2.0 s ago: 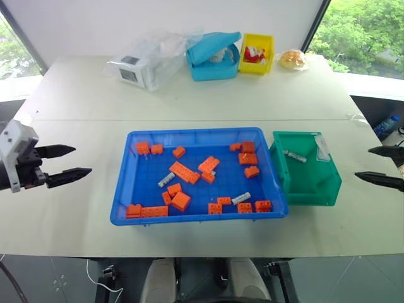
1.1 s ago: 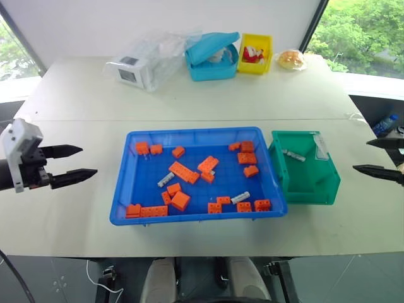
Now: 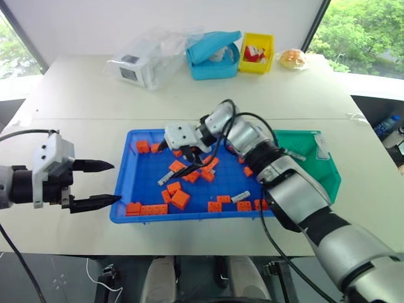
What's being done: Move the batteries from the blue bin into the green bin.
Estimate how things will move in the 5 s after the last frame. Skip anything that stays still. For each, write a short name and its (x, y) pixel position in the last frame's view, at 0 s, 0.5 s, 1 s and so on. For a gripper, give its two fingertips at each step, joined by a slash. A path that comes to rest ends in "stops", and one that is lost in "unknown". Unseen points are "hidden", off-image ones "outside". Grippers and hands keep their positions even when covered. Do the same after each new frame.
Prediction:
grey battery: (166, 179) (163, 179) (163, 178) (194, 157) (304, 141) (295, 167) (291, 180) hidden hidden hidden hidden
grey battery: (208, 169) (205, 169) (204, 169) (205, 169) (204, 169) (205, 169) (203, 169) (203, 169) (196, 165) stops
long orange brick: (209, 163) (205, 163) (204, 163) (205, 163) (204, 163) (205, 163) (203, 163) (204, 163) (203, 162) (204, 158) (203, 154)
left gripper: (114, 167)/(122, 197) (118, 167)/(126, 198) (121, 162)/(130, 193) (130, 159)/(138, 190) (143, 153)/(150, 184) (144, 152)/(151, 182) (143, 157)/(150, 186) (134, 161)/(145, 191) (134, 152)/(147, 182) stops
right gripper: (158, 150)/(170, 177) (158, 160)/(162, 183) (161, 174)/(162, 181) (195, 153)/(195, 160) (309, 136)/(304, 145) (243, 140)/(245, 160) (206, 149)/(217, 169) (196, 152)/(213, 174) (198, 156)/(206, 168) (199, 151)/(208, 167) (198, 145)/(209, 166)

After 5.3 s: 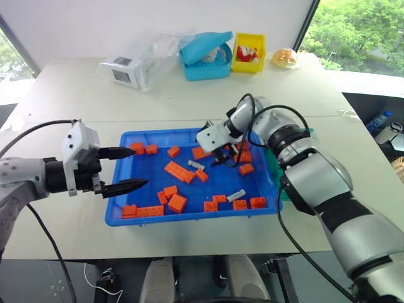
grey battery: (196, 165) (196, 165) (195, 166) (194, 169) (195, 169) (196, 160) (197, 147) (199, 146) (198, 146) (197, 147) (196, 154)
long orange brick: (203, 151) (203, 150) (200, 151) (171, 161) (147, 179) (138, 187) stops
left gripper: (136, 152)/(149, 181) (136, 148)/(149, 176) (137, 145)/(149, 173) (138, 145)/(150, 173) (139, 145)/(150, 173) (142, 144)/(152, 173) (146, 144)/(156, 173) (143, 146)/(154, 175) (145, 144)/(156, 173) stops
right gripper: (197, 141)/(210, 165) (199, 143)/(208, 159) (197, 146)/(204, 157) (182, 146)/(188, 161) (182, 148)/(190, 168) (188, 148)/(195, 170) (193, 145)/(194, 159) (204, 146)/(205, 155) (200, 145)/(201, 154) (197, 145)/(198, 152) (197, 150)/(196, 157)

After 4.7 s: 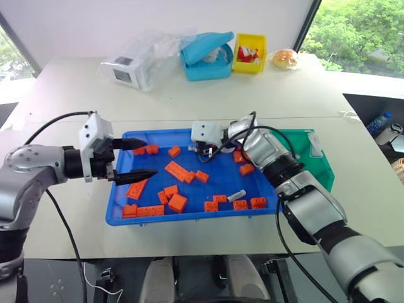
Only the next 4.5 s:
grey battery: (196, 149) (214, 154) (305, 146) (304, 174) (307, 175) hidden hidden hidden (309, 176) (307, 175)
grey battery: (237, 196) (237, 196) (241, 197) (239, 196) (241, 197) (239, 192) (237, 188) (257, 165) (290, 150) (295, 174)
small orange brick: (220, 199) (220, 199) (224, 199) (222, 199) (224, 199) (219, 194) (214, 189) stops
square orange brick: (240, 205) (241, 205) (245, 206) (242, 206) (245, 206) (237, 205) (230, 204) stops
left gripper: (147, 143)/(158, 172) (152, 146)/(161, 175) (170, 152)/(175, 182) (175, 153)/(177, 184) (174, 156)/(178, 186) (172, 153)/(177, 184) (171, 150)/(176, 181) (172, 146)/(177, 177) (172, 144)/(176, 173) (170, 141)/(174, 169)
right gripper: (196, 146)/(196, 153) (216, 150)/(214, 157) (309, 145)/(303, 150) (279, 118)/(275, 144) (239, 163)/(252, 187) (235, 172)/(243, 189) (230, 181)/(234, 191) (249, 162)/(250, 170) (287, 130)/(283, 144) (297, 130)/(286, 155)

